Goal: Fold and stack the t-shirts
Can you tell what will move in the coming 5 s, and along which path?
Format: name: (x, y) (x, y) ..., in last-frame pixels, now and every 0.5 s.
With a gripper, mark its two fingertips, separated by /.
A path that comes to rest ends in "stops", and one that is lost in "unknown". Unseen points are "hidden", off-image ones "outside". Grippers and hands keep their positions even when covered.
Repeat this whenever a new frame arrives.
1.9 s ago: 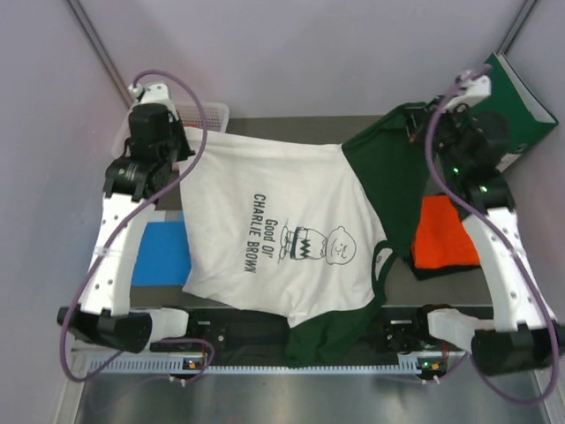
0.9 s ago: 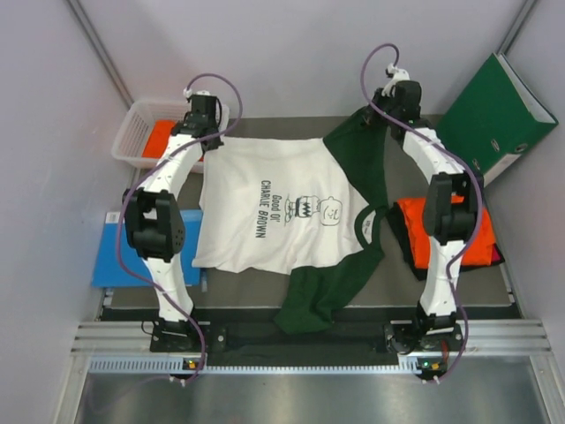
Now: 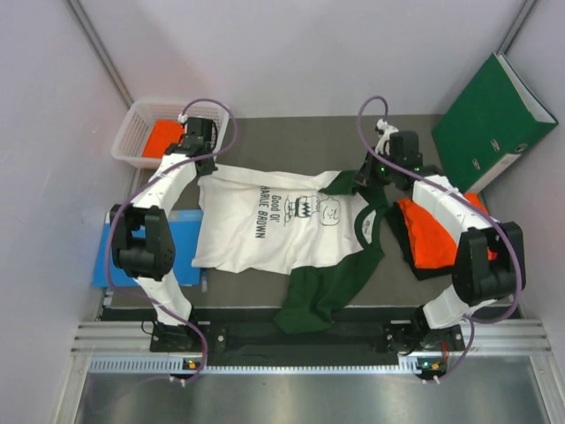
white and green Charlie Brown t-shirt: (294, 237) (294, 240) (297, 242) (298, 242) (298, 242) (298, 242) (300, 236) (303, 226) stops
robot's left gripper: (202, 172)/(202, 172) (202, 183)/(202, 183) (188, 198)/(216, 192) (189, 189)/(217, 184) (193, 190)/(220, 187) (192, 188)/(220, 185) (182, 162)/(213, 155) (187, 170)/(217, 164) (196, 209)/(225, 201) (202, 249)/(228, 235) (203, 256)/(229, 242)
robot's right gripper: (354, 178)/(354, 178) (361, 198)/(361, 198) (348, 240)/(367, 239) (357, 202)/(386, 202) (364, 186)/(391, 189) (363, 183)/(373, 184) (367, 165)/(367, 165) (369, 144)/(369, 144) (362, 163)/(388, 169) (363, 229)/(385, 236) (351, 279)/(371, 285)

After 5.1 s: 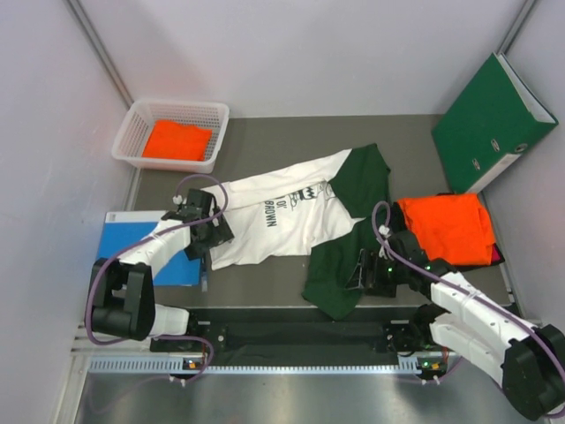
white and green Charlie Brown t-shirt: (304, 223) (304, 222) (305, 222) (305, 222) (305, 222) (305, 222) (304, 221) (304, 216) (304, 215) (304, 213) (300, 205)
robot's left gripper: (203, 255)/(229, 241) (203, 254)/(229, 241) (211, 254)/(232, 244) (208, 261)/(235, 250) (205, 268)/(227, 254) (213, 273)/(221, 267) (215, 267)/(215, 267) (211, 254)/(211, 254) (201, 251)/(202, 251) (201, 247)/(201, 247) (206, 221)/(206, 221)
robot's right gripper: (347, 287)/(365, 292) (349, 310)/(350, 310) (357, 297)/(357, 297) (362, 299)/(362, 299) (361, 301)/(362, 301) (360, 300)/(360, 300) (359, 296)/(359, 296) (362, 270)/(362, 270) (381, 269)/(381, 269) (375, 260)/(375, 260) (365, 227)/(365, 227)

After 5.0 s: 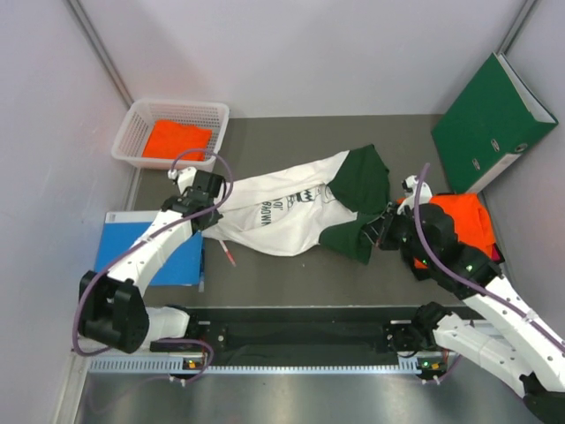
white and green Charlie Brown t-shirt: (300, 204) (298, 196) (298, 195) (298, 193) stops
robot's left gripper: (206, 221)/(207, 221) (203, 213)/(203, 213) (206, 207)/(206, 207) (207, 205)/(207, 205) (196, 206)/(218, 197) (192, 192)/(219, 179) (192, 194)/(219, 181) (193, 197)/(220, 185) (194, 200)/(221, 189) (195, 203)/(222, 192) (200, 202)/(227, 193)
robot's right gripper: (364, 226)/(364, 226) (381, 197)/(381, 197) (372, 180)/(372, 180) (367, 162)/(367, 162) (359, 157)/(361, 157) (361, 158)/(381, 168) (360, 172)/(375, 181) (356, 181)/(356, 181) (344, 135)/(345, 136) (334, 139)/(351, 148) (347, 153)/(368, 161)

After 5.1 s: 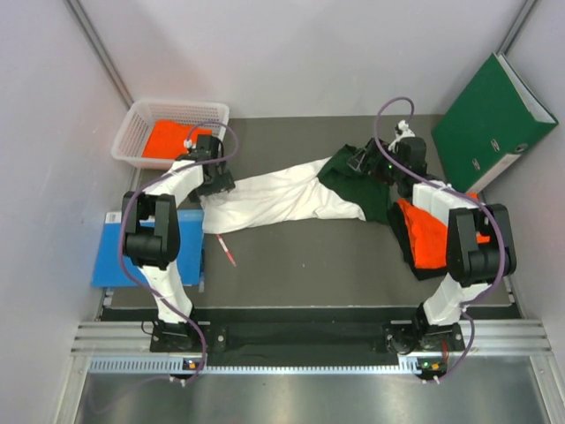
white and green Charlie Brown t-shirt: (300, 191) (300, 191) (300, 190) (300, 190) (295, 181) (296, 175) (303, 172) (305, 172) (305, 172) (311, 179) (318, 190)
red and white pen: (225, 246) (225, 246) (225, 246) (225, 246) (227, 244) (233, 241) (239, 238) (239, 238) (239, 238) (236, 240) (233, 242)
robot's left gripper: (200, 200)/(226, 191) (199, 197)/(225, 190) (197, 191)/(223, 185) (201, 187)/(217, 184) (195, 191)/(222, 187) (191, 184)/(219, 180) (198, 193)/(227, 188) (201, 197)/(230, 192) (197, 195)/(227, 189) stops
robot's right gripper: (348, 162)/(369, 171) (359, 201)/(378, 215) (355, 212)/(370, 229) (364, 205)/(366, 207) (362, 170)/(363, 171) (362, 144)/(366, 146) (358, 163)/(378, 176) (295, 212)/(312, 224) (246, 219)/(259, 229) (263, 235)/(263, 235) (309, 262)/(309, 262)

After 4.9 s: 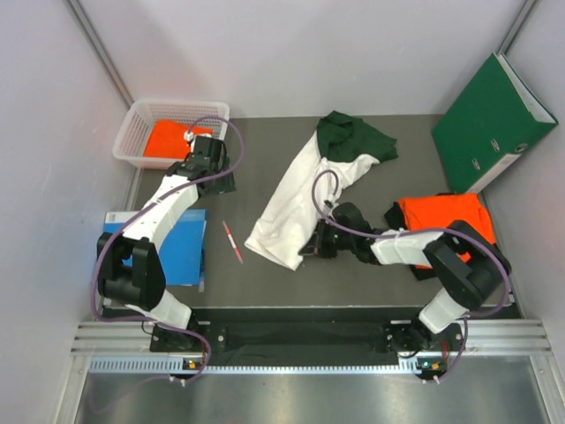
white and green Charlie Brown t-shirt: (317, 187) (329, 214) (329, 214) (329, 214) (329, 214) (327, 213) (310, 211) (304, 205) stops
robot's left gripper: (196, 194)/(226, 188) (208, 201)/(237, 196) (251, 185)/(278, 183) (284, 171)/(307, 167) (302, 157)/(313, 152) (306, 159)/(306, 159) (278, 163)/(278, 163) (258, 154)/(275, 142) (263, 183)/(282, 173) (261, 248)/(282, 242) (259, 265)/(276, 260)
robot's right gripper: (299, 252)/(300, 252) (339, 282)/(360, 286) (349, 211)/(379, 216) (365, 177)/(388, 189) (362, 157)/(382, 170) (353, 141)/(372, 152) (328, 139)/(348, 146) (335, 166)/(357, 172) (335, 189)/(357, 195) (331, 215)/(352, 221) (323, 258)/(335, 261)

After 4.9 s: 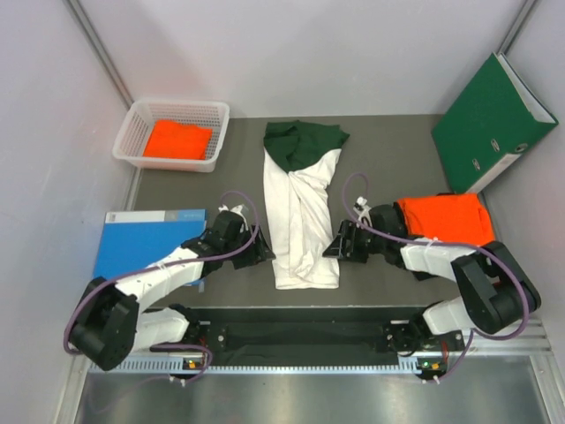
robot's left gripper: (258, 262)/(275, 257) (277, 273)/(285, 271) (278, 275)/(278, 275) (274, 277)/(274, 277) (268, 277)/(268, 276) (261, 276)/(286, 268) (277, 281)/(289, 277) (279, 286)/(293, 280) (281, 291)/(281, 291) (269, 286)/(270, 286) (278, 251)/(278, 251)
robot's right gripper: (324, 254)/(337, 257) (328, 275)/(334, 276) (333, 281)/(333, 281) (336, 283)/(336, 283) (336, 282)/(336, 282) (329, 279)/(341, 281) (326, 279)/(334, 280) (324, 283)/(330, 284) (326, 289)/(327, 289) (333, 280)/(334, 280) (325, 248)/(326, 248)

